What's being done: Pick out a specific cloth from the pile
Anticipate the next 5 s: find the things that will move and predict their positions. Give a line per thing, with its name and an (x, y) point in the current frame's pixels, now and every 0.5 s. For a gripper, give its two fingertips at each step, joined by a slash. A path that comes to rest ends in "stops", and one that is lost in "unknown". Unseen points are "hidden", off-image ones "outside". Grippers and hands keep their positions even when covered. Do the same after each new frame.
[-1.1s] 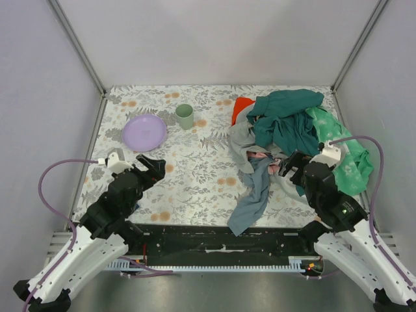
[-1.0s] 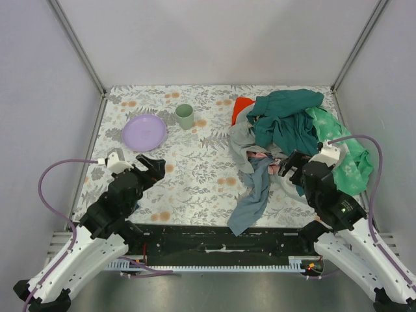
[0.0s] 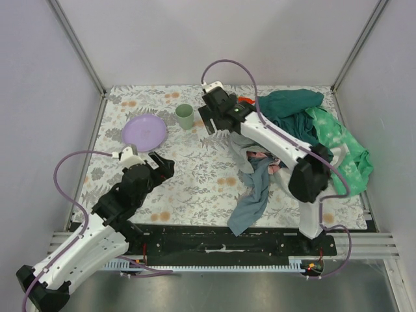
orange hoodie: (250, 113) (250, 113) (250, 113) (250, 113) (251, 113) (254, 88) (261, 79) (271, 51) (301, 67) (249, 103) (191, 151)
light grey cloth: (244, 140) (244, 140) (244, 140) (244, 140) (244, 140) (244, 123) (248, 117) (249, 110) (244, 113) hidden (242, 114)
left gripper: (151, 153)/(173, 163) (157, 155)/(177, 167) (162, 154)/(180, 168) (166, 152)/(182, 167) (169, 150)/(184, 167) (169, 150)/(185, 166) (195, 132)/(212, 151) (239, 122)/(250, 142) (250, 122)/(259, 141) (206, 131)/(217, 154) (142, 151)/(162, 166)
right gripper: (211, 133)/(228, 130) (218, 121)/(232, 119) (218, 116)/(232, 115) (230, 115)/(241, 114) (238, 114)/(243, 113) (248, 78)/(252, 78) (270, 63)/(274, 64) (307, 18)/(310, 21) outside (199, 36)/(201, 33) (173, 95)/(175, 92)

